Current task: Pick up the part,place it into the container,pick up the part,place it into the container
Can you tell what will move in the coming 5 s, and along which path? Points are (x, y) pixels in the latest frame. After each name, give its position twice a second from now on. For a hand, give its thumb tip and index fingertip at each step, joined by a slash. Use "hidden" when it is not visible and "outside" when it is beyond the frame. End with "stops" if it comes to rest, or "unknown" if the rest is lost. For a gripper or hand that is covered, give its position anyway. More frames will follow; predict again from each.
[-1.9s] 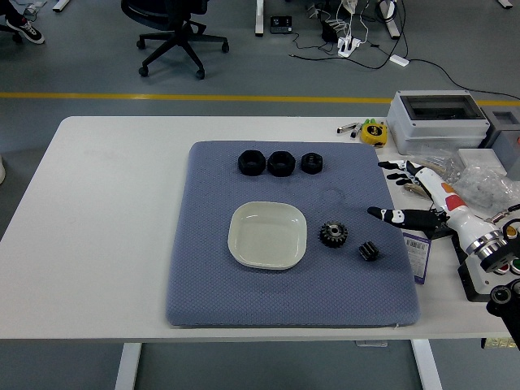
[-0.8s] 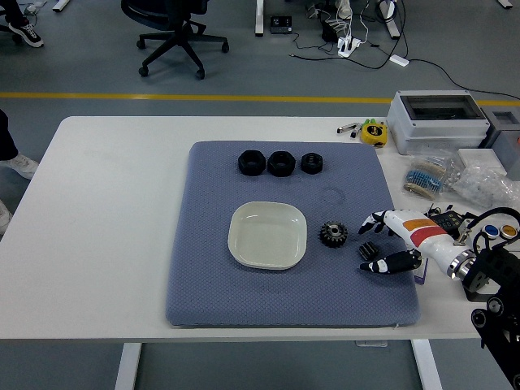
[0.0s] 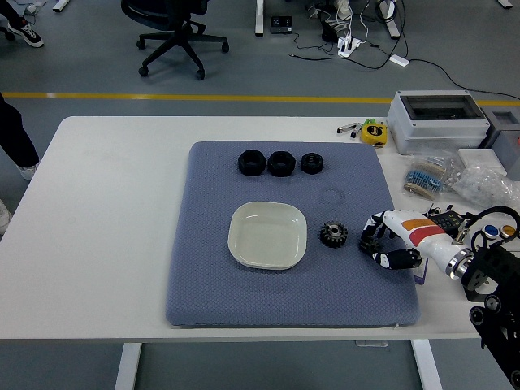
small black gear: (370, 246) (369, 247) (366, 237) (353, 240) stops
white and black robot hand: (372, 255)/(362, 239) (372, 256)/(362, 241) (371, 246)/(360, 232) (353, 227)/(346, 217) (347, 247)/(340, 211) (340, 257)/(334, 206) (334, 254)/(326, 205) (331, 255)/(323, 211) (333, 255)/(330, 223) (333, 248)/(331, 221) (327, 242)/(326, 215)

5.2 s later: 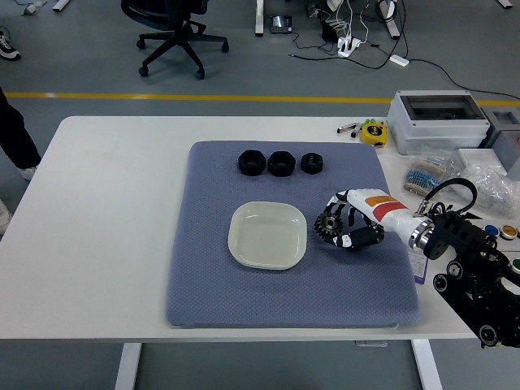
large black gear: (328, 225) (296, 213) (268, 234) (263, 243) stops
white and black robot hand: (325, 240)/(324, 213) (295, 228)/(292, 198) (268, 248)/(262, 220) (265, 251)/(256, 213) (281, 236)/(273, 172) (328, 239)/(318, 191) (343, 254)/(342, 222) (348, 251)/(349, 225) (346, 250)/(349, 227) (345, 246)/(349, 230) (344, 250)/(350, 233)

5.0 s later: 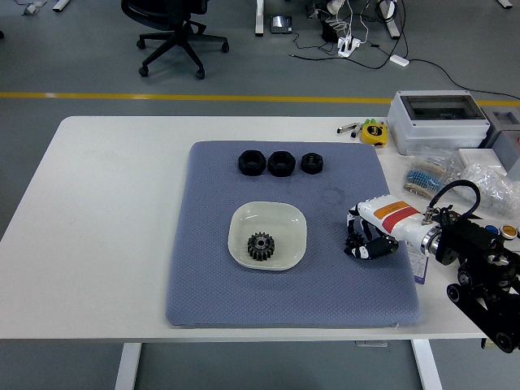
small black gear: (354, 241) (350, 241) (345, 240) (344, 240) (344, 240) (344, 240) (344, 240) (344, 240) (344, 240) (344, 242) (346, 244)
white and black robot hand: (344, 250)/(350, 233) (343, 246)/(349, 232) (340, 237)/(348, 226) (339, 233)/(347, 216) (347, 251)/(343, 214) (346, 253)/(342, 224) (344, 253)/(341, 228) (342, 251)/(340, 229) (340, 250)/(340, 231) (339, 252)/(341, 234) (337, 252)/(345, 236)

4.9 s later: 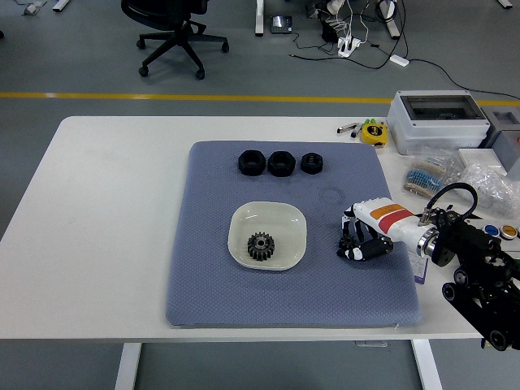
small black gear: (347, 245) (344, 241) (314, 227) (288, 227) (282, 238) (287, 250) stops
white and black robot hand: (337, 253)/(345, 236) (335, 250)/(343, 233) (303, 236)/(312, 219) (278, 237)/(286, 219) (271, 247)/(278, 229) (271, 253)/(277, 235) (271, 248)/(276, 231) (279, 219)/(286, 202) (364, 148)/(375, 142) (453, 127)/(440, 134) (477, 132)/(448, 141)

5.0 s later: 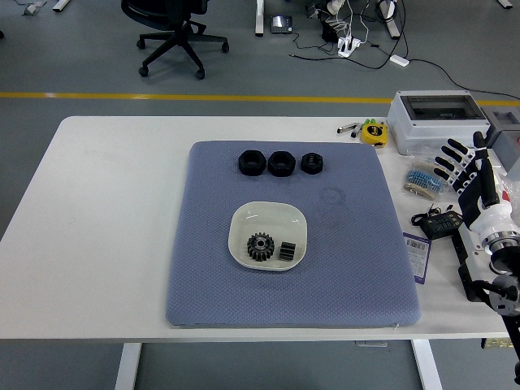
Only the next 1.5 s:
white and black robot hand: (477, 132)/(448, 141) (485, 132)/(455, 136) (489, 136)/(455, 140) (475, 136)/(442, 141)

